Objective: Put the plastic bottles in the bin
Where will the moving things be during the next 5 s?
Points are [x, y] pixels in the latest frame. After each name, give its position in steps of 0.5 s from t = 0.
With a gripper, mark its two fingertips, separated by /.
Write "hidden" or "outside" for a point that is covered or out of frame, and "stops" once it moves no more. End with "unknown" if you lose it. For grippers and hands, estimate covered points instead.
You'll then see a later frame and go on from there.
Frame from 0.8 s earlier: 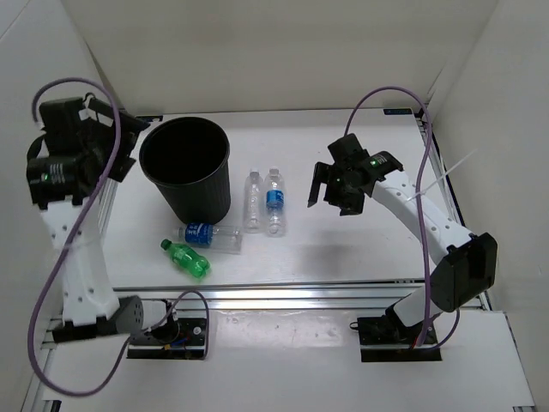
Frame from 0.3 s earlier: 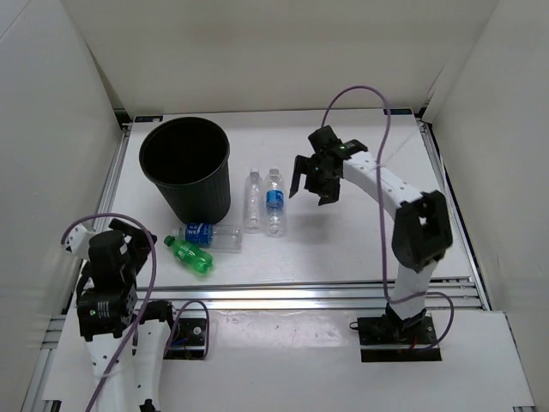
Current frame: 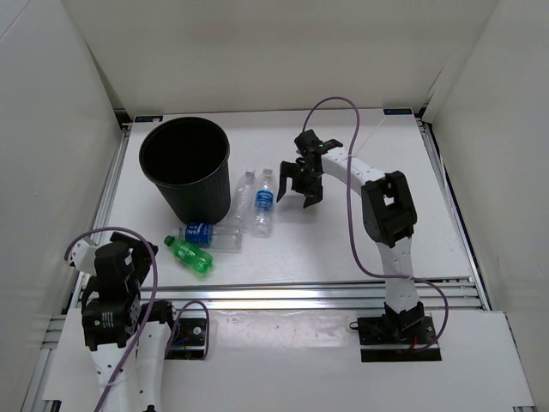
slim bottle with light blue label: [263, 203] [260, 201] [261, 201] [260, 191] [252, 126] [218, 124] [183, 162] [182, 170] [184, 170] [186, 168] hidden
green plastic bottle: [190, 256] [189, 256] [188, 257] [188, 257] [188, 257] [188, 257] [189, 257] [187, 258] [184, 260] [124, 200] [170, 160]
robot's left gripper: [131, 272]/[147, 242] [136, 281]/[151, 250] [137, 286]/[153, 255] [139, 287]/[156, 257] [145, 286]/[157, 256] [159, 275]/[173, 246] [169, 268]/[184, 240] [185, 274]/[195, 245] [190, 277]/[196, 255] [145, 220]/[149, 195] [165, 168]/[184, 144]
robot's right gripper: [278, 201]/[303, 206] [269, 197]/[292, 205] [259, 184]/[278, 195] [256, 193]/[266, 201] [283, 168]/[295, 176] [196, 108]/[209, 108] [210, 83]/[241, 76] [258, 89]/[291, 80] [265, 118]/[298, 106] [266, 128]/[299, 116] [271, 140]/[303, 130]

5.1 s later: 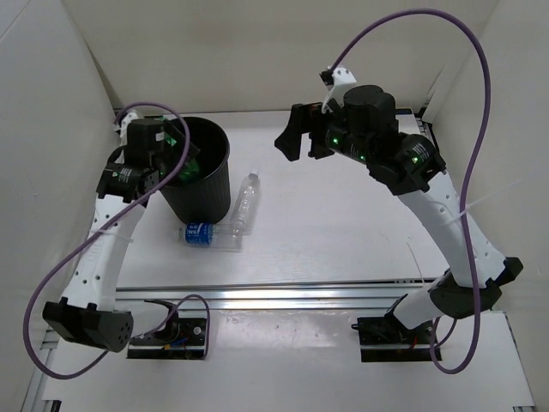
slim bottle with light blue label: hidden [183, 169] [183, 169] [183, 169] [183, 169] [182, 173] [180, 179] [182, 184] [184, 186] [187, 187] hidden
clear unlabelled bottle: [245, 203] [244, 203] [244, 203] [248, 206] [279, 195] [256, 156] [214, 163] [190, 167] stops
wide bottle with dark blue label: [209, 236] [209, 236] [209, 236] [209, 238] [207, 245] [207, 245] [208, 244] [209, 243] [200, 244] [174, 234] [155, 139]
robot's left gripper: [171, 171]/[194, 147] [120, 208]/[137, 179] [149, 263]/[155, 232] [154, 266]/[157, 235] [165, 262]/[171, 232] [183, 259]/[193, 231] [187, 247]/[203, 222] [200, 255]/[217, 231] [205, 256]/[218, 236] [189, 246]/[191, 225] [156, 155]/[176, 128]
robot's right gripper: [277, 142]/[309, 134] [290, 170]/[310, 184] [247, 185]/[263, 197] [241, 194]/[250, 203] [276, 195]/[286, 202] [241, 105]/[252, 108] [200, 138]/[227, 130] [278, 91]/[312, 79] [275, 139]/[308, 126] [277, 142]/[309, 130] [267, 162]/[296, 153]

